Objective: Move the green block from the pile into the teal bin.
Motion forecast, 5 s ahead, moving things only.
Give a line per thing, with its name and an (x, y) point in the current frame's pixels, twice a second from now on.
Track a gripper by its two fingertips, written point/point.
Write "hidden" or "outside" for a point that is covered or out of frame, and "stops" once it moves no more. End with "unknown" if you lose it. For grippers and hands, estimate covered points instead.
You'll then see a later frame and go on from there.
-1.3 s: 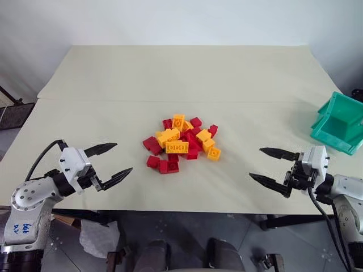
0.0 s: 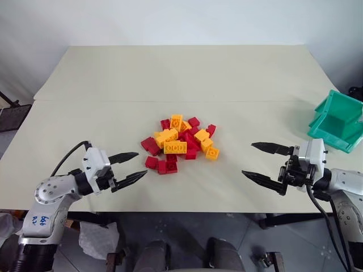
long yellow block: (168, 137) (160, 134) (150, 129) (143, 125) (140, 126) hidden hidden (139, 126) stops
yellow eight-stud block: (177, 147) (178, 144) (179, 139) (179, 136) (179, 136) (177, 133) (177, 133) (176, 135) (177, 136) stops
small yellow block: (160, 136) (159, 136) (159, 136) (158, 135) (158, 135) (159, 133) (157, 132) (152, 133) stops
yellow six-stud block: (178, 122) (177, 120) (177, 118) (176, 116) stops
small red block: (173, 156) (173, 156) (173, 156) (173, 156) (173, 156) (171, 150) (169, 148) (164, 150) (167, 151) (170, 152) (167, 155)
left gripper: (139, 154)/(147, 171) (152, 150)/(155, 160) (155, 147)/(157, 152) (154, 142)/(154, 144) (157, 137)/(171, 154) (159, 134)/(170, 145) (155, 134)/(167, 145) (149, 133)/(161, 147) (149, 130)/(162, 143) (149, 127)/(163, 140) (153, 130)/(166, 141)
right gripper: (251, 144)/(242, 171) (253, 145)/(242, 172) (253, 145)/(240, 171) (252, 145)/(238, 171) (249, 145)/(237, 172) (249, 146)/(236, 172) (250, 147)/(236, 172) (249, 147)/(235, 172) (246, 146)/(233, 171) (244, 145)/(230, 171) (243, 144)/(230, 170)

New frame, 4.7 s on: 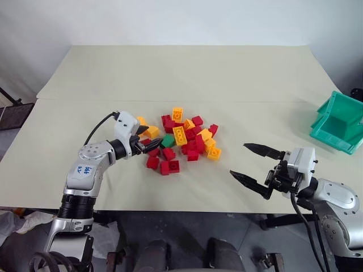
green block: (167, 141) (166, 143) (164, 144) (173, 145) (216, 150) (232, 153) (227, 150) (227, 150) (226, 154) (330, 113) (353, 110)
small red block: (168, 154) (165, 155) (162, 157) (162, 156) hidden hidden (168, 156) stops
left gripper: (149, 127)/(163, 139) (156, 132)/(168, 142) (163, 137)/(172, 146) (173, 138)/(179, 149) (218, 143)/(222, 156) (222, 141)/(225, 162) (184, 131)/(189, 162) (155, 152)/(161, 182) (163, 151)/(170, 182) (181, 130)/(192, 159) (185, 131)/(195, 159)
right gripper: (243, 144)/(230, 171) (243, 144)/(229, 170) (243, 144)/(229, 170) (252, 149)/(237, 173) (271, 158)/(252, 179) (267, 154)/(250, 175) (237, 134)/(227, 156) (229, 143)/(227, 164) (229, 147)/(226, 159) (340, 113)/(322, 118) (357, 107)/(347, 110)

